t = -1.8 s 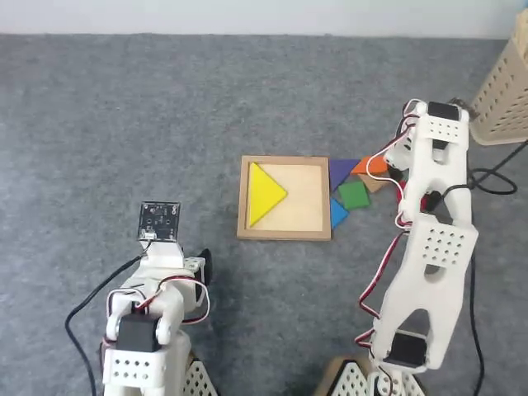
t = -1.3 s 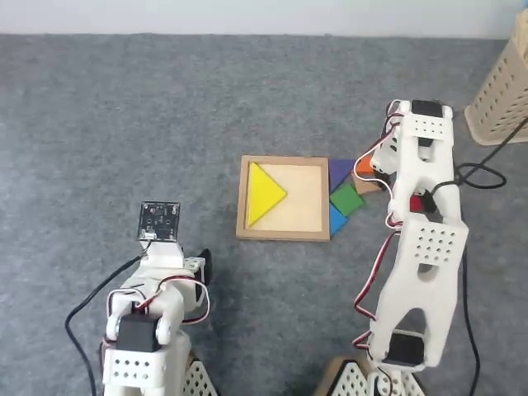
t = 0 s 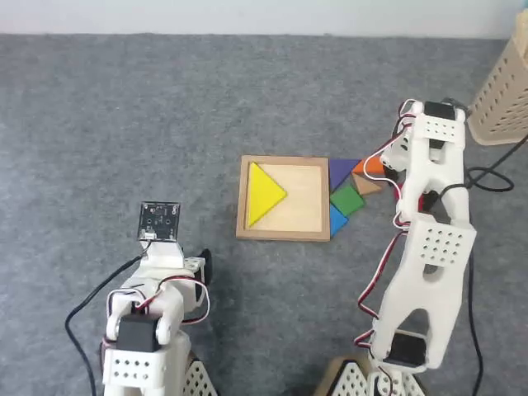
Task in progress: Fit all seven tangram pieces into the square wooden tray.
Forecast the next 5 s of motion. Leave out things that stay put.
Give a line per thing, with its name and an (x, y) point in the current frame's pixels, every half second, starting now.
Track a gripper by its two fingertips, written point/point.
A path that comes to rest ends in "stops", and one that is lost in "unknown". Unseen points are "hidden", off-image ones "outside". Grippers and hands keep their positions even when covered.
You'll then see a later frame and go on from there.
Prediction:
large red triangle: (409, 196) (410, 196) (408, 196) (401, 188) (402, 202) stops
right gripper: (397, 185)/(425, 198) (397, 185)/(428, 199) (398, 184)/(424, 197) (389, 174)/(417, 186) (367, 165)/(399, 171) (388, 163)/(421, 167) (390, 174)/(424, 184) (396, 181)/(429, 194) (391, 187)/(427, 199) (389, 196)/(427, 203) (389, 195)/(422, 203)

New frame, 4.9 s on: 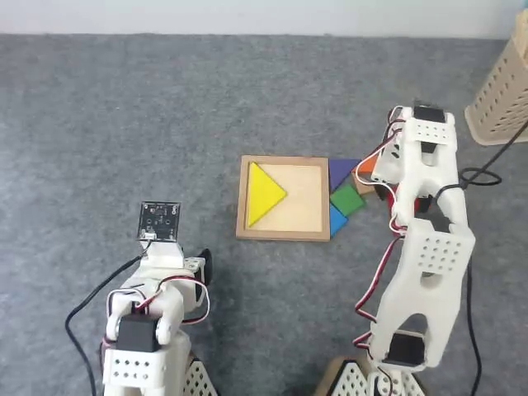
right gripper: (389, 196)/(422, 204) (390, 190)/(423, 201) (390, 183)/(424, 199) (389, 185)/(424, 200) (389, 185)/(424, 200) (391, 185)/(417, 200) (399, 182)/(426, 198) (398, 183)/(432, 200) (397, 185)/(431, 200) (390, 182)/(426, 198) (392, 185)/(427, 200)

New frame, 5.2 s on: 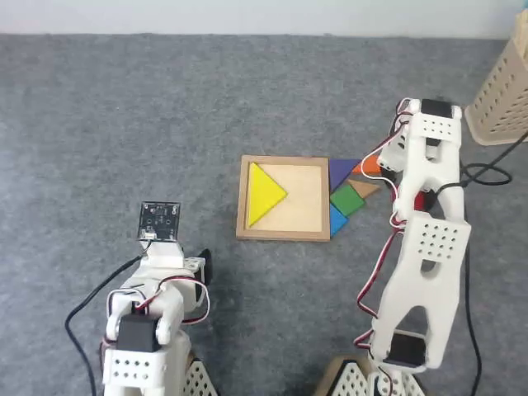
large red triangle: (406, 200) (405, 200) (413, 198) (423, 211) (425, 214) (425, 214) (425, 214) (424, 212) (422, 208) (421, 205) (411, 200)
right gripper: (393, 186)/(427, 200) (393, 186)/(424, 200) (397, 184)/(425, 194) (400, 175)/(429, 185) (405, 189)/(431, 176) (417, 204)/(430, 174) (423, 213)/(429, 179) (428, 225)/(431, 189) (428, 222)/(428, 190) (424, 217)/(424, 189) (409, 210)/(417, 187)

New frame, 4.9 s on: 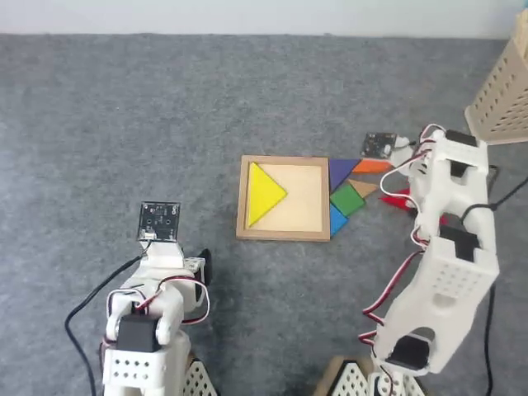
large red triangle: (417, 203) (387, 188) (383, 192) (380, 196) (378, 193) stops
small tan triangle: (363, 187) (358, 176) (358, 177) (358, 177) (358, 177) (358, 176) (358, 176) (358, 176) (358, 176) (358, 176) hidden
purple triangle: (340, 170) (339, 158) stops
right gripper: (415, 212)/(422, 188) (383, 200)/(401, 181) (364, 181)/(387, 163) (354, 186)/(377, 167) (358, 192)/(380, 171) (362, 197)/(384, 176) (365, 203)/(387, 181) (367, 199)/(387, 180) (368, 196)/(387, 178) (369, 196)/(388, 178) (364, 203)/(387, 183)

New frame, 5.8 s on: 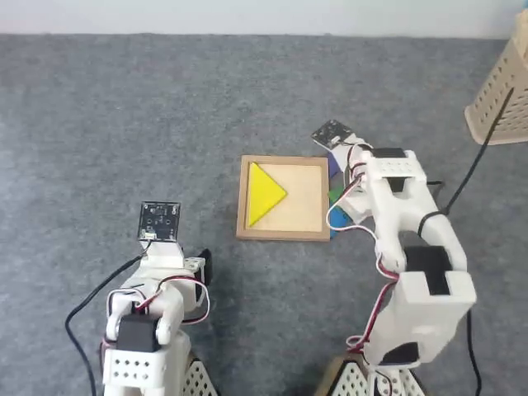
large red triangle: (379, 191) (385, 194) (394, 192) (388, 189) (334, 182) (304, 174) (290, 179) (295, 172) (299, 180) (300, 183) (299, 176)
right gripper: (356, 215)/(384, 191) (362, 205)/(390, 187) (378, 196)/(398, 184) (379, 186)/(393, 179) (325, 174)/(337, 169) (295, 169)/(306, 165) (280, 175)/(292, 170) (283, 167)/(295, 161) (287, 185)/(296, 174) (287, 191)/(297, 175) (282, 169)/(299, 152)

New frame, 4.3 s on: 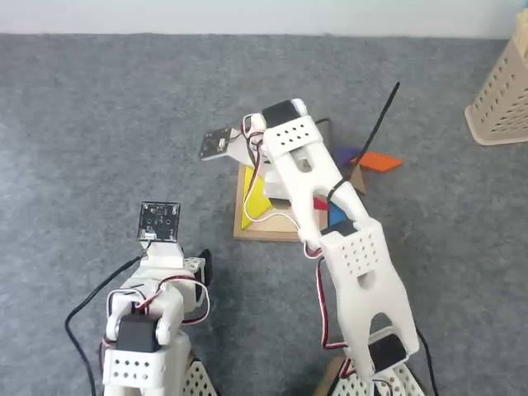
large red triangle: (301, 186) (299, 178) (299, 173) (299, 173) (299, 173) (299, 173) (298, 172) (298, 170) (294, 167) (281, 167) (281, 167)
right gripper: (289, 196)/(296, 181) (285, 183)/(299, 164) (276, 148)/(299, 134) (292, 141)/(316, 134) (300, 164)/(320, 153) (307, 186)/(325, 171) (311, 194)/(326, 176) (313, 190)/(325, 173) (314, 186)/(323, 168) (310, 181)/(317, 162) (298, 161)/(317, 148)

